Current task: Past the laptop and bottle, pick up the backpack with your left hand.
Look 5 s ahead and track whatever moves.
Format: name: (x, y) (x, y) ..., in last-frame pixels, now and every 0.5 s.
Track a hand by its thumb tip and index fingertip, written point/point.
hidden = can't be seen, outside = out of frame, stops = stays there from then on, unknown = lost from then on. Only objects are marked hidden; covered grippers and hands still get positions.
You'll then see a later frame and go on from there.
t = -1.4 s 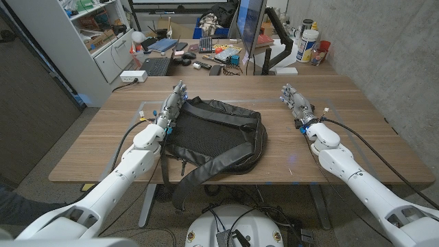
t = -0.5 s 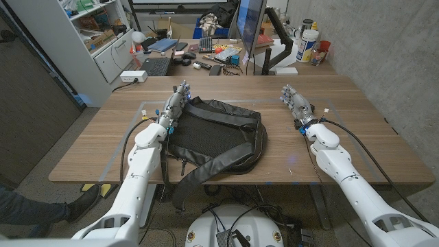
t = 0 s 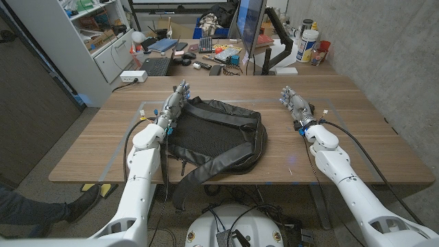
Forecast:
left robot hand: (185, 80)/(188, 84) (186, 79)/(189, 83) (187, 78)/(190, 81) (188, 77)/(192, 80) (190, 76)/(194, 77) (193, 75)/(197, 75) (199, 75)/(202, 72) (205, 75)/(208, 70) (211, 77)/(213, 71) (215, 79)/(217, 71) (220, 83)/(222, 73)

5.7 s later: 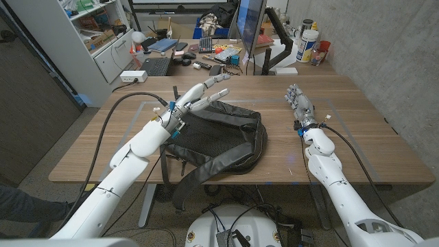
left robot hand: (228, 91)/(230, 76) (235, 97)/(237, 79) (237, 103)/(240, 82) (235, 108)/(243, 86) (234, 114)/(245, 90) (233, 119)/(248, 93) (234, 122)/(251, 96) (232, 126)/(254, 101) (231, 127)/(256, 105) (232, 127)/(259, 108) (233, 127)/(261, 111)
right robot hand: (295, 84)/(290, 86) (296, 85)/(291, 87) (296, 86)/(291, 87) (294, 85)/(290, 87) (293, 85)/(288, 86) (292, 84)/(288, 86) (294, 83)/(289, 85) (294, 82)/(289, 84) (295, 80)/(290, 82) (296, 78)/(292, 80) (298, 76)/(293, 78)

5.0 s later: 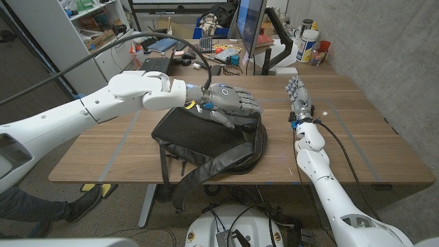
left robot hand: (233, 127)/(261, 111) (235, 129)/(264, 115) (238, 131)/(268, 120) (241, 135)/(270, 126) (241, 136)/(270, 130) (241, 138)/(269, 134) (240, 139)/(267, 138) (239, 141)/(265, 141) (241, 138)/(262, 141) (243, 135)/(259, 140) (244, 132)/(257, 138)
right robot hand: (298, 76)/(293, 78) (300, 74)/(295, 76) (303, 72)/(298, 74) (307, 70)/(302, 72) (310, 70)/(305, 71) (312, 70)/(307, 71) (313, 71)/(308, 71) (315, 72)/(310, 73) (318, 74)/(313, 74) (321, 75)/(316, 75) (322, 75)/(318, 75)

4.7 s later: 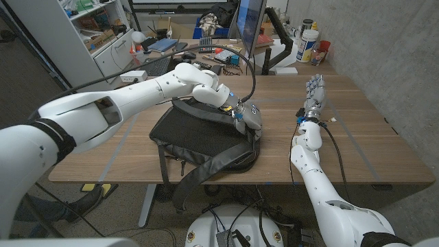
black backpack: (208, 137) (208, 136) (208, 136) (208, 135) (208, 134) (208, 131) (209, 128) (211, 125) (213, 121) (216, 116) (220, 111)
left robot hand: (244, 133)/(257, 139) (245, 131)/(258, 136) (247, 129)/(258, 134) (246, 125)/(257, 129) (243, 120)/(256, 123) (241, 114)/(254, 116) (240, 107)/(252, 108) (238, 99)/(251, 98) (237, 91)/(250, 89) (234, 82)/(248, 79) (234, 74)/(248, 70)
right robot hand: (322, 75)/(318, 75) (322, 75)/(318, 74) (323, 74)/(319, 74) (322, 71)/(317, 71) (320, 67)/(315, 67) (317, 63)/(312, 63) (315, 60)/(309, 61) stops

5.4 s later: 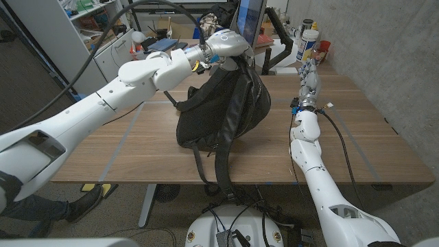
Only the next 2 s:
black backpack: (223, 106) (231, 97) (240, 86) (243, 73) (244, 60)
left robot hand: (234, 67)/(248, 63) (235, 56)/(248, 51) (235, 43)/(248, 35) (233, 26)/(247, 21) (232, 7)/(245, 6)

